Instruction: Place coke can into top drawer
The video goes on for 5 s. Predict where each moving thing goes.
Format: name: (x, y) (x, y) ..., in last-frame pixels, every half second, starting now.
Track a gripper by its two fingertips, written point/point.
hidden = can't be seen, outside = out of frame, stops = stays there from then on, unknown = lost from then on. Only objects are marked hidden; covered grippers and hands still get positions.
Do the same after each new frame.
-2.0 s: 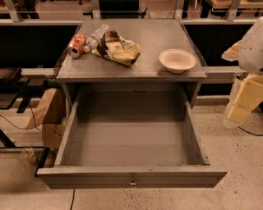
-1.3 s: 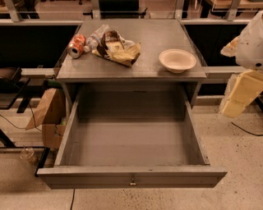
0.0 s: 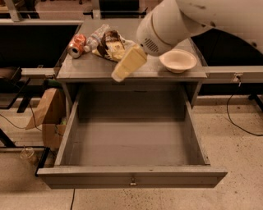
robot gripper with yellow fingers: (117, 78)/(142, 33) (116, 76)/(142, 31) (106, 70)/(132, 25) (91, 62)/(116, 18) (75, 54)/(101, 10) (60, 50)/(85, 9) (53, 50)/(79, 10) (59, 51)/(86, 15) (61, 51)/(88, 18) (61, 52)/(88, 19) (62, 52)/(88, 21)

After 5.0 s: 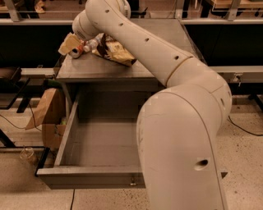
robot gripper with yellow fingers: (62, 52)/(88, 21) (62, 50)/(90, 19) (63, 48)/(92, 18) (61, 46)/(92, 16) (53, 41)/(88, 13) (53, 41)/(88, 13) (55, 37)/(85, 6) (55, 34)/(83, 4) (56, 31)/(82, 3) (61, 35)/(82, 6) (66, 39)/(82, 8)

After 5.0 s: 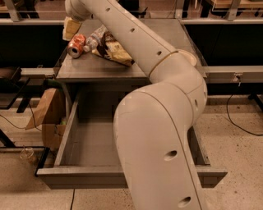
robot gripper with yellow fingers: (66, 39)/(82, 8) (66, 38)/(79, 7) (66, 37)/(72, 4) (69, 38)/(66, 4) (72, 39)/(61, 3) (73, 39)/(49, 2) (77, 39)/(39, 2) (79, 39)/(37, 3) (80, 39)/(34, 5) (82, 39)/(33, 8) (85, 39)/(38, 16)

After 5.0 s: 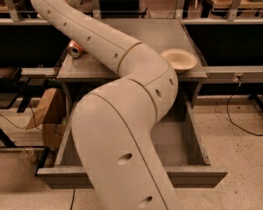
red coke can: (77, 46) (77, 46) (77, 46) (77, 46) (77, 46) (77, 46) (76, 46) (77, 44) (77, 43) (76, 32) (75, 20)
robot gripper with yellow fingers: (85, 39)/(38, 16) (88, 39)/(41, 20) (89, 41)/(45, 27) (89, 42)/(50, 34) (89, 43)/(58, 41) (88, 44)/(58, 43) (87, 45)/(65, 46) (87, 44)/(66, 45) (87, 43)/(68, 44) (85, 32)/(67, 33) (85, 21)/(67, 21)

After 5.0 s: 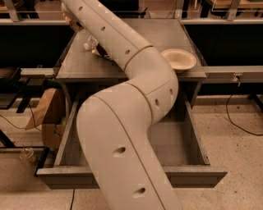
red coke can: (75, 20) (80, 13) (90, 11) (103, 26) (111, 38) (112, 45) (107, 45) (101, 56) (93, 73) (85, 92) (83, 105)
robot gripper with yellow fingers: (85, 21)/(67, 21) (92, 18)/(71, 11) (104, 18)/(82, 9) (118, 33)/(94, 23) (126, 46)/(101, 35) (127, 54)/(103, 42) (122, 54)/(99, 41) (118, 68)/(92, 54) (110, 84)/(85, 71) (99, 100)/(76, 90) (95, 113)/(75, 104)

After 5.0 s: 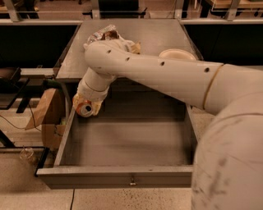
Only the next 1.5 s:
red coke can: (83, 105) (93, 109) (99, 110) (103, 111)
robot gripper with yellow fingers: (95, 113)/(75, 104) (103, 116)/(85, 108) (108, 117)/(90, 107) (111, 117)/(93, 104)

